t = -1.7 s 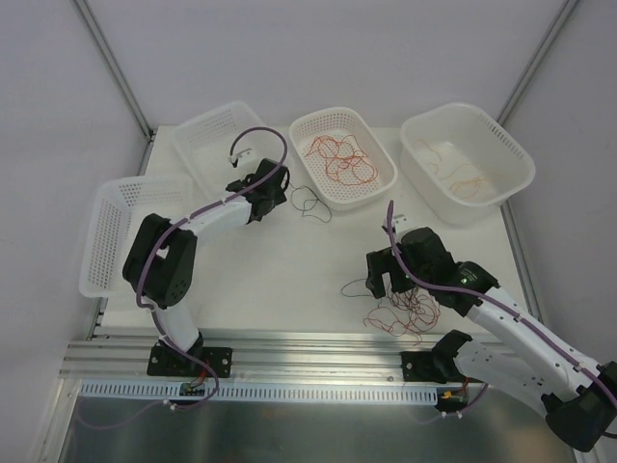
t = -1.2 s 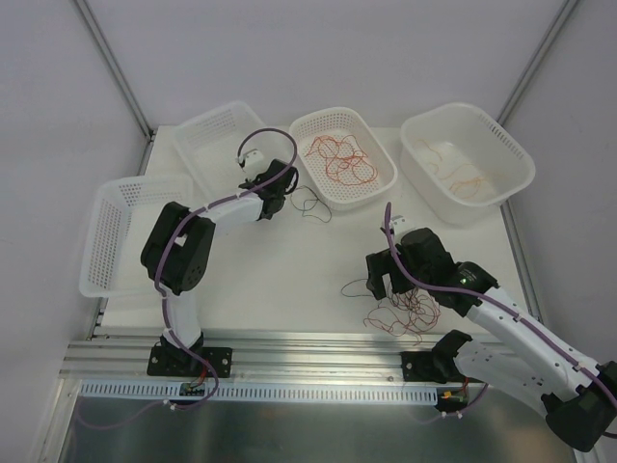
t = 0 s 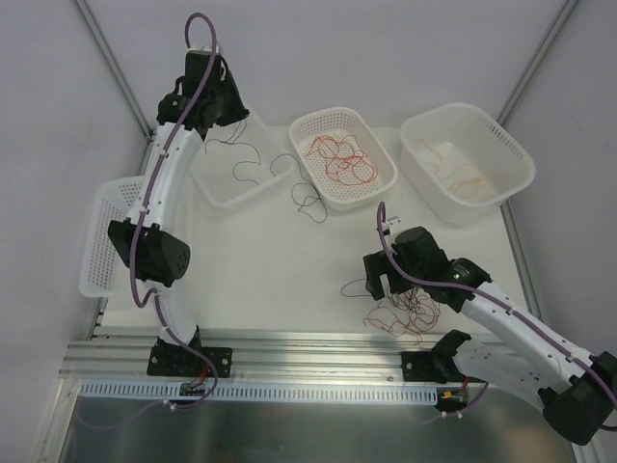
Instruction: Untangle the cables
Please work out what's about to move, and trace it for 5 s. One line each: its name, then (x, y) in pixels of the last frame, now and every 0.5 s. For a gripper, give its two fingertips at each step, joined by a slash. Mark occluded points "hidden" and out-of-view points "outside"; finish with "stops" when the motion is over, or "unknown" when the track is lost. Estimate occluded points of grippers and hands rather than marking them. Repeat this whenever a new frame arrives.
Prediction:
thin black cable: (273, 172) (271, 182) (270, 185) (270, 186) (271, 187) (263, 176) (238, 155) (242, 164) (241, 169) stops
thin black cable: (388, 294) (388, 294) (388, 294) (388, 294) (388, 294) (388, 294) (388, 294) (388, 294) (388, 294) (388, 294) (333, 281)
thin black cable: (409, 301) (409, 301) (409, 301) (409, 301) (409, 301) (409, 301) (409, 301) (409, 301) (409, 301) (409, 301) (350, 272)
short red cable: (410, 311) (410, 311) (410, 311) (410, 311) (410, 311) (410, 311) (410, 311) (410, 311) (410, 311) (410, 311) (354, 276)
long red cable: (404, 316) (404, 316) (404, 316) (404, 316) (404, 316) (404, 316) (404, 316) (404, 316) (404, 316) (404, 316) (363, 289)
robot's left gripper: (247, 114)/(248, 113) (239, 151)/(265, 146) (272, 173)/(305, 165) (289, 208)/(315, 195) (302, 211)/(303, 210) (278, 164)/(279, 164) (221, 118)/(222, 118) (213, 151)/(236, 141) (215, 170)/(248, 160) (229, 243)/(260, 238) (235, 265)/(263, 257)
robot's right gripper: (368, 286)/(397, 273) (367, 287)/(397, 274) (372, 286)/(401, 273) (375, 287)/(405, 273) (376, 289)/(406, 275) (376, 289)/(406, 275) (377, 288)/(407, 275) (380, 288)/(411, 276) (395, 281)/(430, 280) (397, 295)/(421, 301) (340, 267)/(349, 264)

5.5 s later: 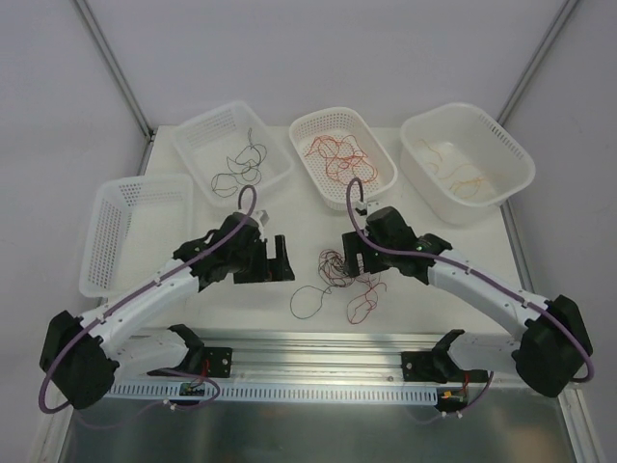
thin black cable: (327, 282) (332, 282) (331, 281) (327, 276) (315, 264) (290, 236) (280, 213) (284, 224) (282, 237) (283, 242) (282, 243)
thin black cable: (341, 271) (349, 269) (349, 269) (348, 267) (352, 261) (371, 255) (381, 255) (394, 257) (372, 264) stops
short red cable: (345, 273) (354, 273) (354, 273) (352, 271) (355, 265) (379, 260) (396, 263) (406, 264) (387, 270) stops
long red cable: (358, 287) (361, 287) (361, 287) (358, 284) (360, 274) (388, 268) (407, 270) (417, 271) (398, 275) stops
robot's left gripper: (263, 279)/(294, 276) (306, 273)/(330, 293) (311, 290)/(330, 307) (317, 302)/(318, 302) (291, 270)/(292, 270) (224, 220)/(225, 219) (167, 170)/(168, 169) (120, 173)/(121, 173) (217, 205)/(217, 205) (225, 224)/(226, 224) (222, 227)/(223, 227)
robot's right gripper: (345, 267)/(372, 260) (369, 275)/(398, 274) (363, 273)/(390, 276) (352, 280)/(378, 283) (376, 280)/(376, 280) (410, 267)/(410, 267) (429, 275)/(429, 275) (442, 277)/(442, 277) (414, 274)/(433, 282) (365, 252)/(387, 247) (349, 248)/(357, 247)

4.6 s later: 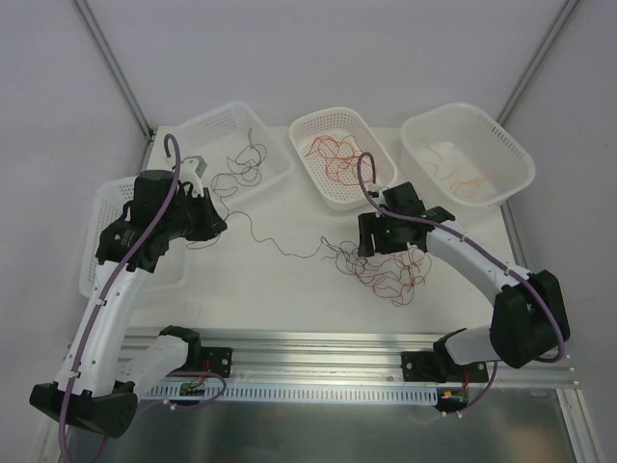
thin black cable: (283, 243) (281, 243) (299, 232) (293, 247) (282, 245) (286, 258) (290, 270) (292, 276) (290, 275) (288, 274) (246, 260)
thin black cable: (368, 265) (368, 265) (393, 262) (385, 261) (383, 263) (385, 265) (387, 266) (387, 267) (386, 267) (384, 267) (398, 269)
short red cable: (386, 273) (386, 273) (370, 264) (344, 266) (342, 265) (346, 265) (350, 265) (352, 265) (350, 265) (349, 265) (371, 261)
long red cable: (397, 276) (397, 276) (395, 272) (383, 267) (380, 267) (382, 267) (384, 266) (384, 266) (383, 268) (382, 269) (396, 269)
robot's left gripper: (225, 224)/(226, 224) (214, 226)/(215, 226) (138, 222)/(139, 222) (147, 213)/(149, 213) (200, 218)/(201, 218) (226, 230)/(227, 230) (232, 257)/(261, 254) (280, 246)/(311, 250) (304, 263)/(316, 265) (303, 266)/(303, 266) (273, 239)/(274, 239)
robot's right gripper: (360, 253)/(379, 250) (352, 249)/(353, 249) (441, 224)/(441, 224) (435, 228)/(435, 228) (415, 230)/(415, 230) (426, 216)/(428, 216) (404, 255)/(432, 261) (383, 251)/(414, 257) (367, 250)/(398, 255) (366, 254)/(394, 258) (389, 254)/(389, 254)

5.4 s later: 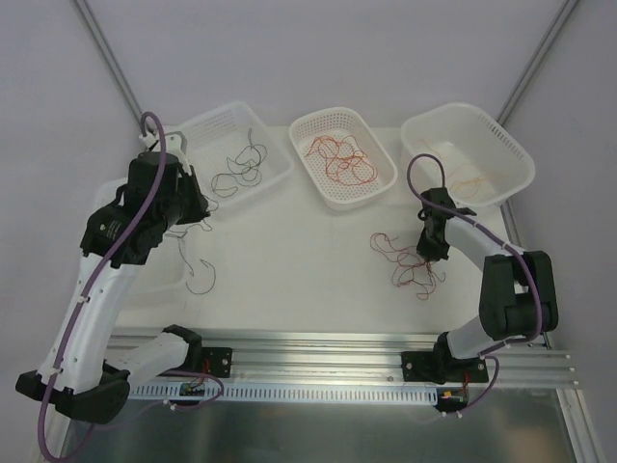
thin black cable: (196, 243) (226, 206) (235, 140) (227, 108) (232, 159) (233, 171) stops
thin black cable: (415, 270) (402, 272) (400, 278) (400, 278) (400, 278) (385, 277) (355, 270) (335, 264) (330, 264) (326, 264) (318, 261)
short red cable: (398, 256) (384, 261) (379, 262) (379, 262) (379, 262) (373, 265) (353, 263) (341, 264) (337, 266) (334, 267) (332, 262)
long red cable: (413, 268) (401, 272) (395, 274) (395, 274) (395, 274) (385, 275) (364, 270) (352, 265) (349, 266) (345, 266) (341, 260)
robot's left gripper: (207, 202)/(208, 202) (221, 170)/(222, 170) (225, 79)/(226, 79) (218, 40)/(219, 39) (218, 119)/(248, 115) (213, 161)/(246, 155) (240, 219)/(270, 217) (306, 243)/(338, 241) (329, 251)/(353, 248) (334, 258)/(335, 258) (330, 253)/(331, 253)
robot's right gripper: (428, 258)/(428, 258) (408, 261)/(416, 263) (386, 256)/(418, 261) (382, 263)/(413, 264) (384, 266)/(415, 267) (378, 275)/(409, 277) (329, 271)/(358, 265) (387, 252)/(418, 258) (389, 262)/(419, 269) (370, 265)/(398, 271) (348, 266)/(373, 269)

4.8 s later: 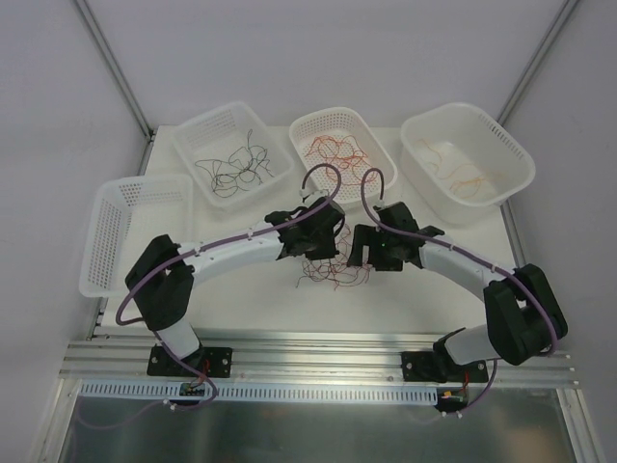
thin black cable: (320, 264) (312, 254) (247, 210) (206, 174) (214, 140) (235, 148) (241, 166) stops
short red cable: (331, 265) (334, 256) (345, 261) (357, 262) (361, 260) (354, 264) (333, 272) (319, 276) (316, 276) (289, 243) (218, 240)
long red cable: (341, 263) (339, 254) (362, 260) (377, 263) (379, 264) (372, 268) (352, 271) (339, 272) (338, 273) (381, 235) (420, 227)
robot's left gripper: (333, 255)/(333, 255) (318, 241)/(319, 241) (258, 203)/(259, 203) (165, 150)/(167, 150) (200, 108)/(201, 108) (218, 122)/(238, 120) (233, 186)/(267, 184) (274, 255)/(302, 252) (294, 264)/(296, 264) (220, 225)/(221, 225) (165, 193)/(166, 192)
robot's right gripper: (349, 264)/(376, 267) (359, 268)/(367, 269) (388, 268)/(388, 268) (410, 267)/(410, 267) (404, 268)/(404, 268) (396, 274)/(397, 274) (366, 268)/(366, 268) (357, 267)/(358, 267) (357, 269)/(357, 269) (422, 233)/(422, 233) (452, 222)/(452, 222)

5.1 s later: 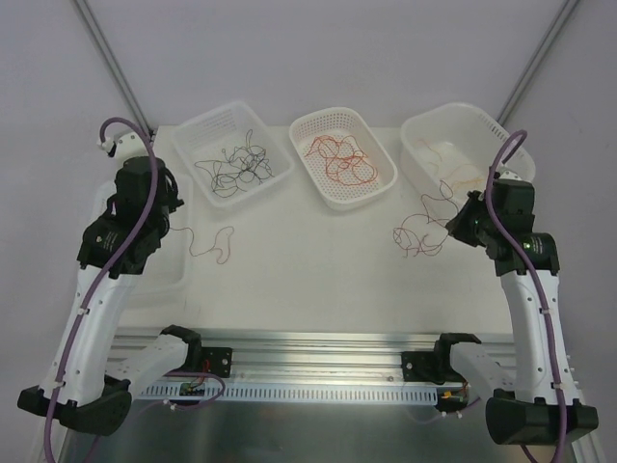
short red cable: (206, 242) (193, 236) (160, 186) (148, 251) (140, 265) (132, 255) (128, 251) (128, 251) (128, 251) (128, 251) (141, 267)
long red cable: (424, 228) (389, 256) (360, 269) (348, 275) (331, 279) (324, 280) (321, 277) (322, 271) (325, 260) (330, 236) (267, 159)
robot's left gripper: (161, 188)/(162, 188) (152, 139)/(153, 138) (86, 106)/(88, 106) (87, 190)/(101, 183) (181, 199)/(215, 191) (278, 246)/(305, 242) (310, 263)/(337, 262) (324, 267)/(334, 268) (327, 264)/(327, 264) (321, 218)/(322, 218) (263, 127)/(264, 127)
robot's right gripper: (450, 225)/(450, 225) (412, 253)/(412, 253) (386, 265)/(386, 265) (375, 270)/(375, 270) (354, 267)/(354, 267) (343, 267)/(343, 267) (338, 263)/(338, 263) (336, 256)/(336, 256) (337, 257)/(344, 255) (361, 243)/(393, 233) (381, 257)/(416, 249)

